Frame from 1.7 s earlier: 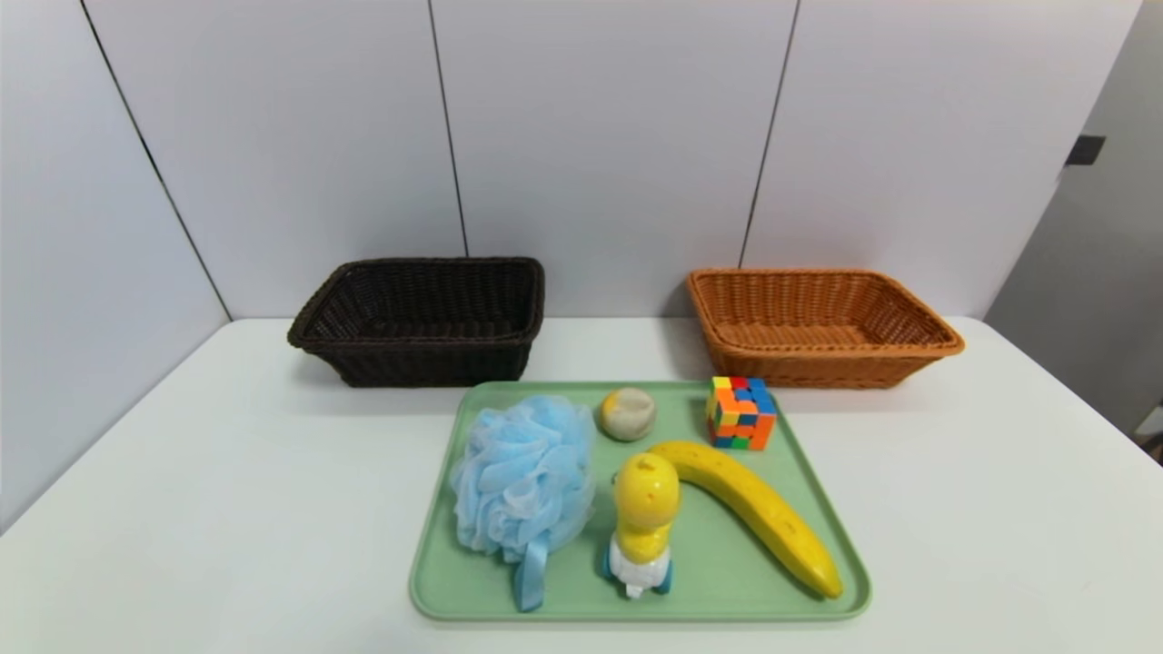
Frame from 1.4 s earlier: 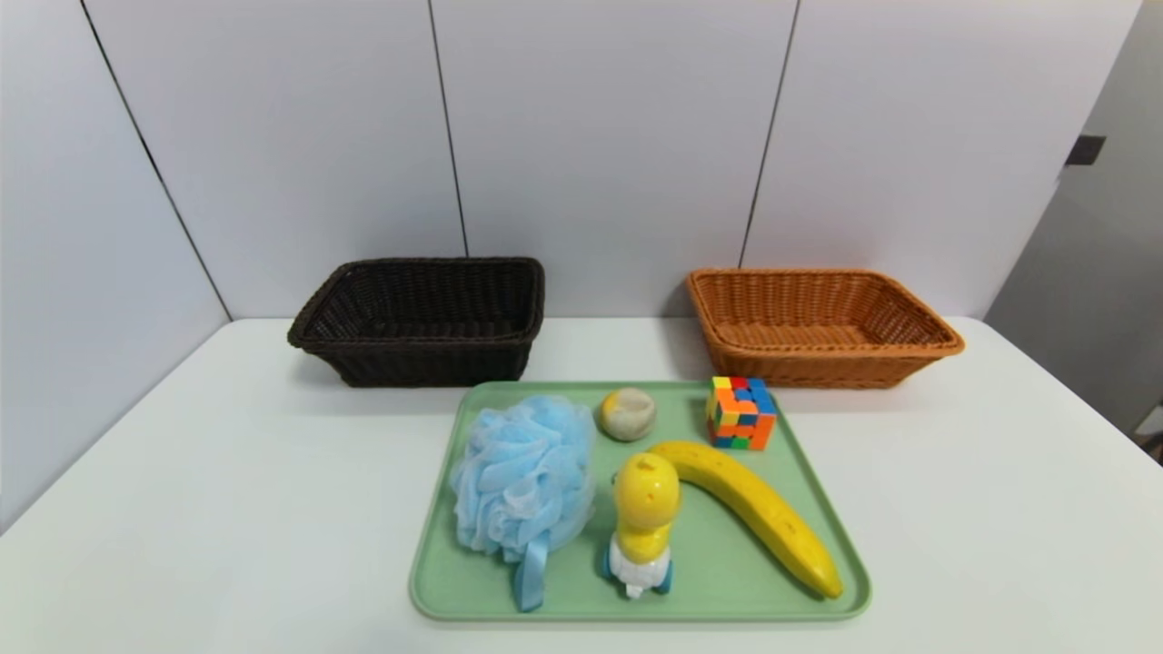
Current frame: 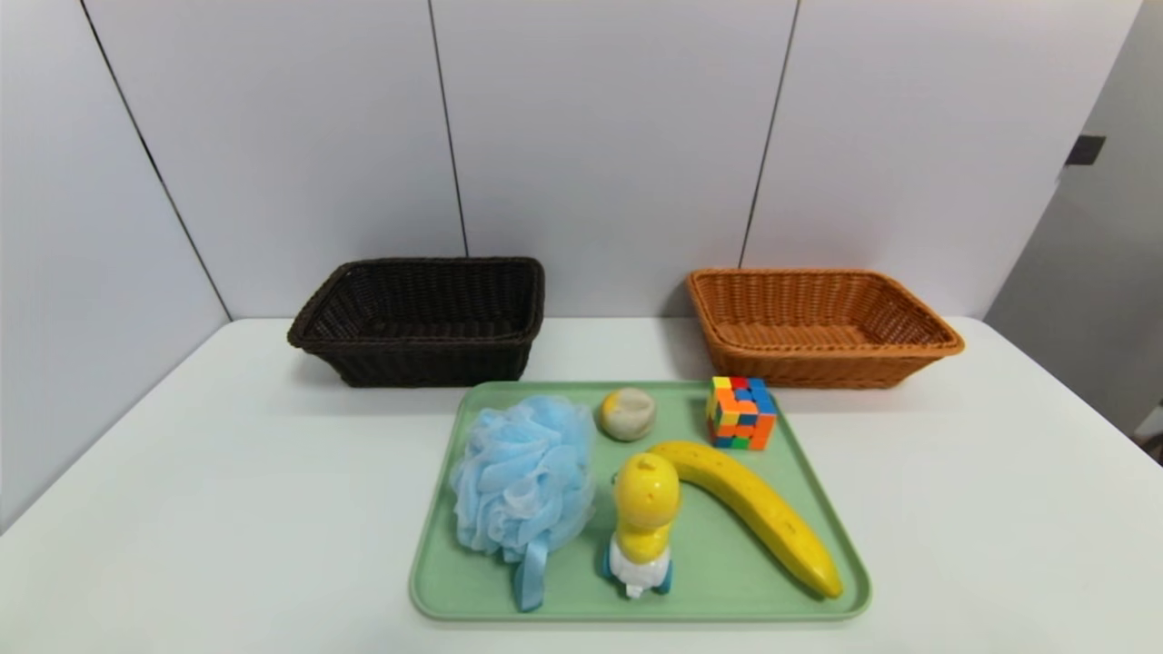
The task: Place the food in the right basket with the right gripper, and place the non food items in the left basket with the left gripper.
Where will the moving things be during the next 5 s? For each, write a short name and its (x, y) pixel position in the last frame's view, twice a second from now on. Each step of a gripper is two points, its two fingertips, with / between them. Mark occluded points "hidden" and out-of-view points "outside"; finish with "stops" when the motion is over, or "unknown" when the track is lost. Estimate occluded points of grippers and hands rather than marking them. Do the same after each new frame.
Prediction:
yellow banana: (747, 503) (747, 503) (747, 503) (747, 503) (747, 503) (747, 503) (747, 503) (744, 504) (735, 502) (737, 484) (723, 404)
robot's left gripper: outside outside/(32, 508) outside/(116, 429) (51, 451)/(169, 447) (96, 437)/(207, 434) (108, 429)/(218, 426) (109, 432)/(219, 429) (111, 439)/(220, 436) (114, 443)/(223, 440) stops
robot's right gripper: outside (1116, 402)/outside (871, 364)/(969, 367) (810, 454)/(905, 418) (744, 484)/(829, 441) (719, 507)/(802, 468) (701, 512)/(780, 478) (710, 509)/(760, 488) (722, 507)/(741, 500) (723, 496)/(743, 489) (716, 424)/(736, 420)

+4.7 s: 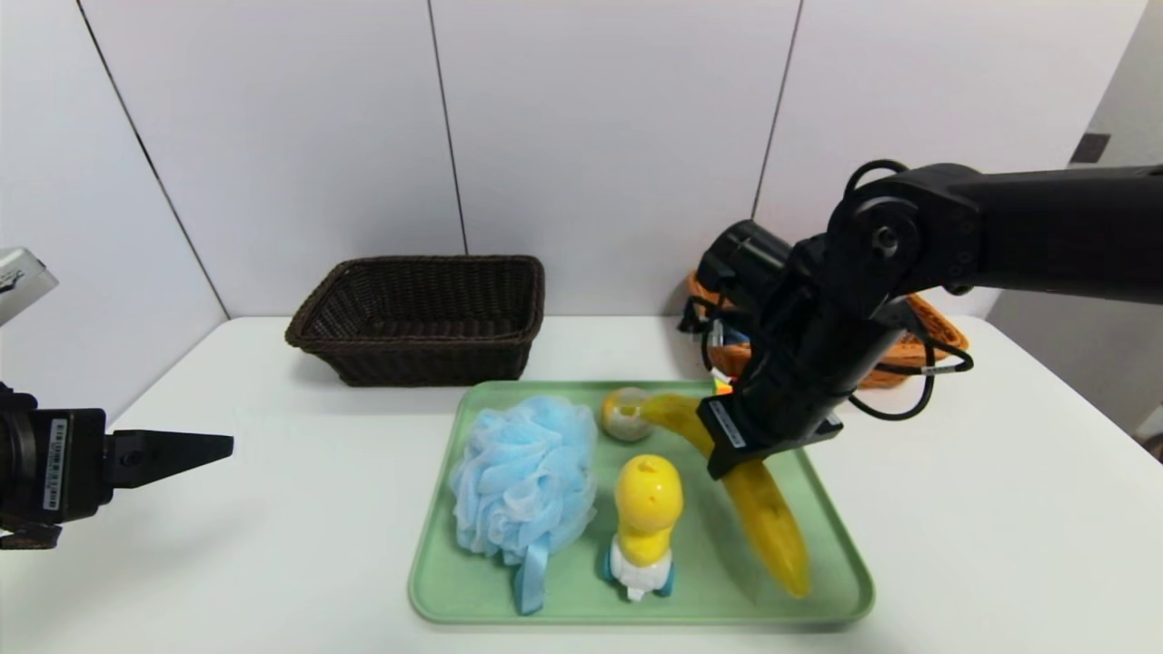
yellow banana: (738, 476) (715, 340) (756, 182) (807, 217) (828, 256) (830, 290) (825, 327) stops
robot's left gripper: (118, 443)/(227, 440) (119, 445)/(228, 442) (101, 460)/(213, 458) (87, 461)/(200, 459) (86, 461)/(199, 460) (89, 461)/(202, 460) (87, 460)/(201, 459) (74, 439)/(189, 437) (60, 426)/(176, 423) (63, 456)/(176, 454) (58, 477)/(170, 480)
robot's right gripper: (725, 475)/(744, 469) (698, 341)/(718, 341) (746, 191)/(760, 206) (799, 222)/(810, 238) (827, 256)/(835, 273) (826, 279)/(836, 301) (820, 267)/(841, 318) (822, 180)/(855, 251) (805, 171)/(882, 224) (799, 274)/(900, 303) (797, 350)/(906, 363)

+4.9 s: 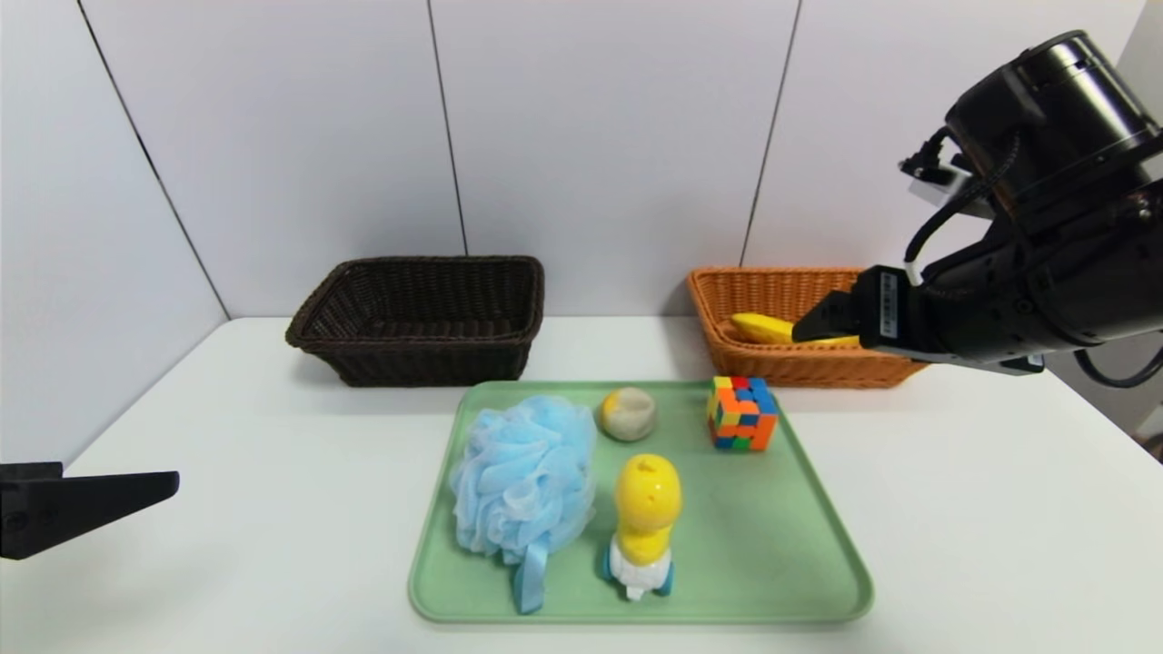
Rubik's cube: (741, 414) (741, 414) (741, 414) (741, 414) (741, 414) (741, 414) (741, 414) (735, 398) (692, 318) (625, 304) (557, 291)
robot's left gripper: (59, 471)/(171, 472) (52, 491)/(163, 496) (43, 497)/(155, 505) (38, 505)/(149, 514) (33, 519)/(145, 530) (31, 526)/(142, 539) (30, 527)/(142, 539) (24, 523)/(137, 536) (16, 518)/(131, 528) outside/(112, 495) outside/(96, 507)
robot's right gripper: (806, 335)/(915, 352) (754, 369)/(857, 376) (718, 391)/(812, 393) (710, 409)/(799, 410) (707, 415)/(793, 416) (702, 414)/(787, 416) (719, 410)/(766, 412) (714, 399)/(763, 401) (666, 323)/(721, 328) (552, 243)/(605, 246) (499, 243)/(545, 249)

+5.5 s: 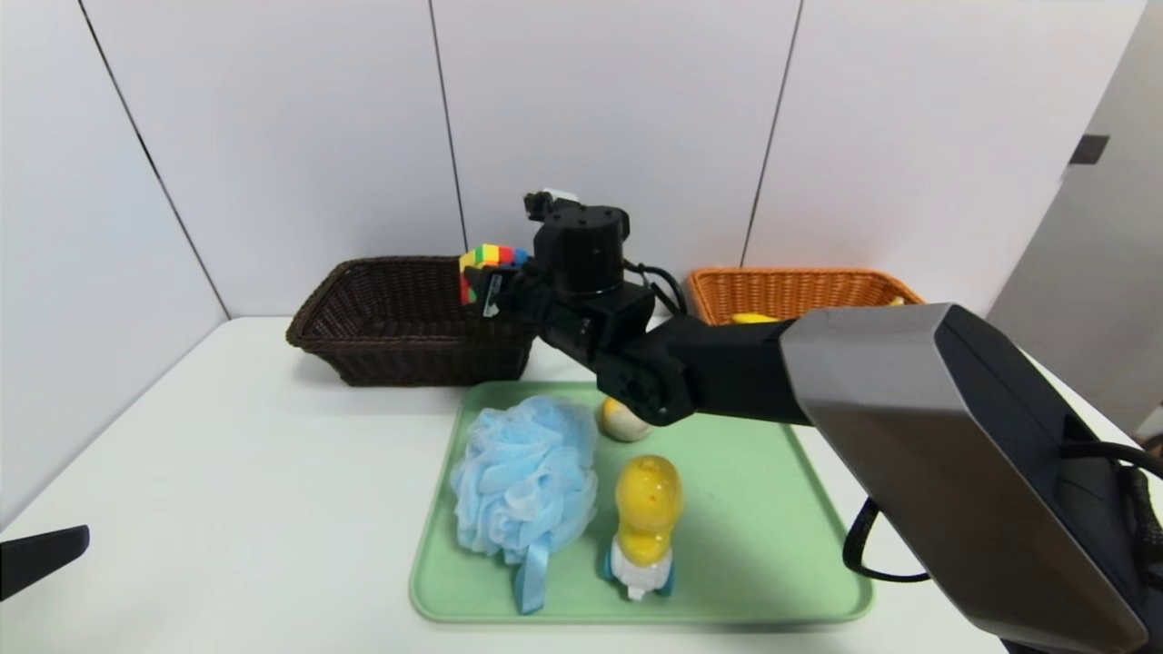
Rubik's cube: (494, 278) (487, 302) (465, 323) (460, 329) (460, 329) (460, 329) (460, 329) hidden hidden hidden hidden
robot's left gripper: outside/(83, 525) outside/(88, 530) outside/(95, 533) outside/(92, 461) (82, 422)/(189, 436) (285, 395)/(390, 407) (400, 389)/(504, 392) (475, 424)/(588, 421) (473, 439)/(585, 448) (490, 432)/(597, 445) (489, 448)/(591, 469)
robot's right gripper: (476, 269)/(517, 272) (475, 293)/(514, 292) (469, 290)/(528, 288) (492, 216)/(572, 214) (674, 251)/(773, 242) (921, 407)/(1041, 393) (982, 389)/(1110, 399) (989, 403)/(1119, 420) (994, 406)/(1123, 426) stops

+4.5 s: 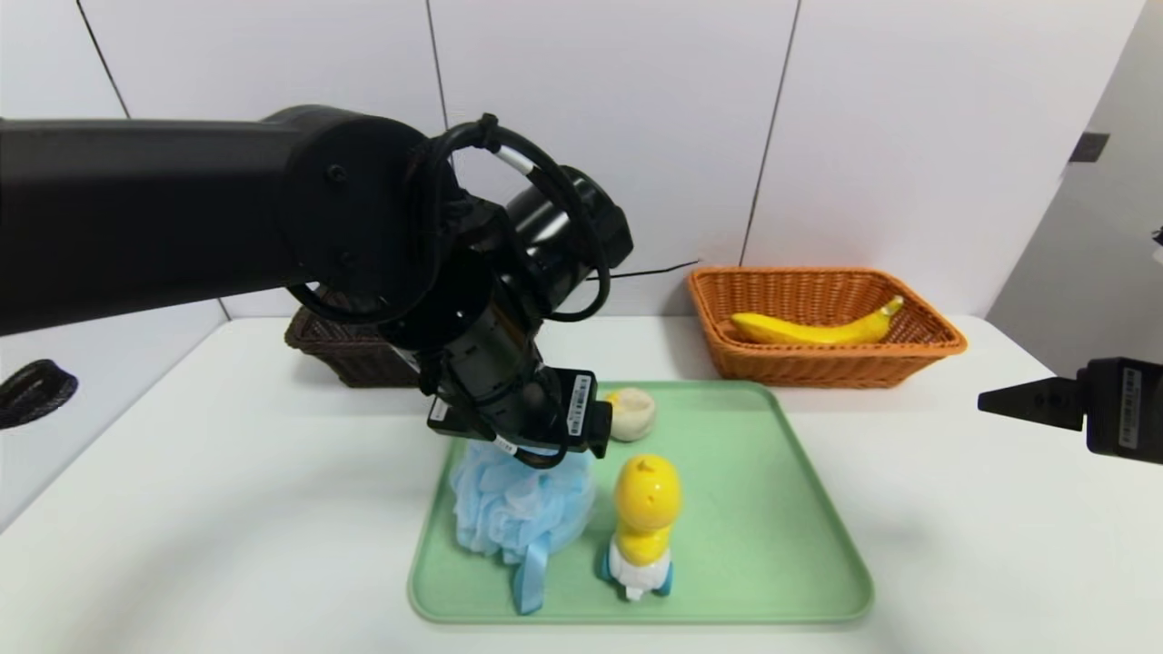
light blue bath pouf: (523, 481) (523, 482) (520, 485) (520, 487) (518, 481) (525, 430) (455, 294) (360, 186) (363, 229) (368, 263) (378, 285)
robot's left gripper: (489, 430)/(596, 444) (490, 448)/(592, 468) (487, 458)/(583, 480) (495, 467)/(570, 484) (507, 468)/(543, 476) (513, 424)/(548, 429) (455, 306)/(492, 308) (342, 180)/(374, 180) (341, 215)/(366, 216) (356, 257)/(373, 258) (377, 280)/(379, 280)

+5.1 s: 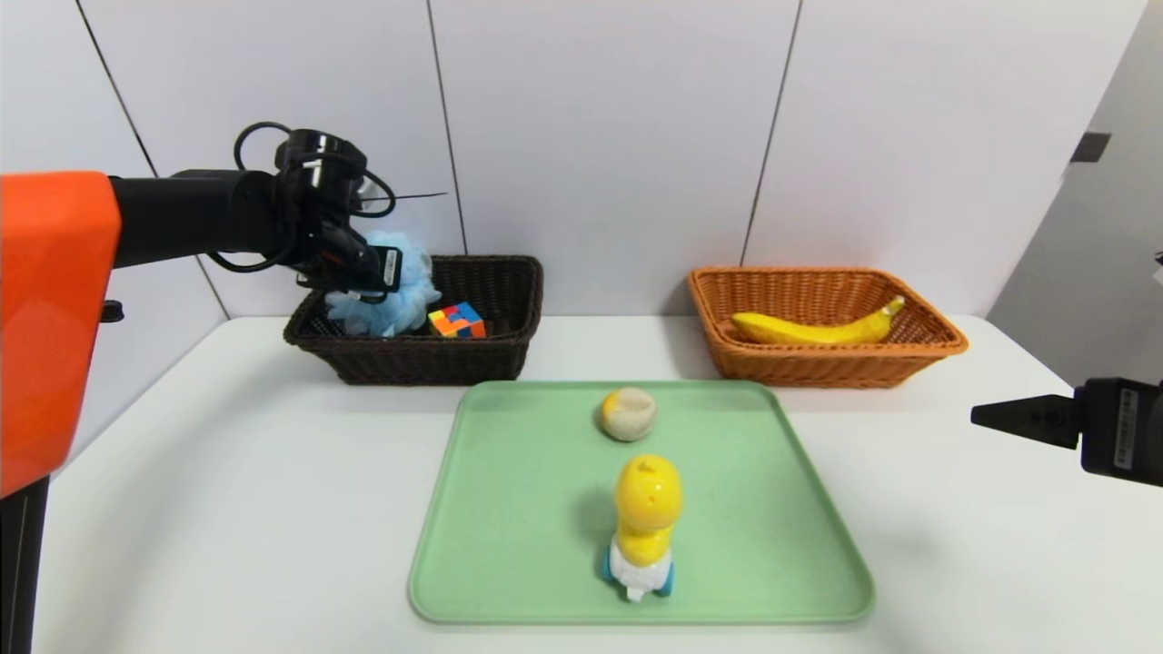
robot's left gripper: (377, 281)/(380, 281) (358, 275)/(394, 276) (333, 245)/(399, 244) (329, 222)/(415, 224) (374, 367)/(482, 374) (359, 444)/(477, 456) (410, 504)/(535, 521) (474, 573)/(607, 607) (503, 595)/(637, 624) (536, 606)/(675, 642) (549, 604)/(688, 640)
robot's right gripper: (980, 419)/(1101, 442) (975, 421)/(1095, 443) (972, 424)/(1092, 446) (973, 430)/(1092, 451) (977, 437)/(1097, 458) (976, 445)/(1096, 465) (978, 457)/(1099, 480) (978, 459)/(1098, 483) (974, 461)/(1091, 486) (979, 466)/(1098, 491) (981, 468)/(1099, 492)

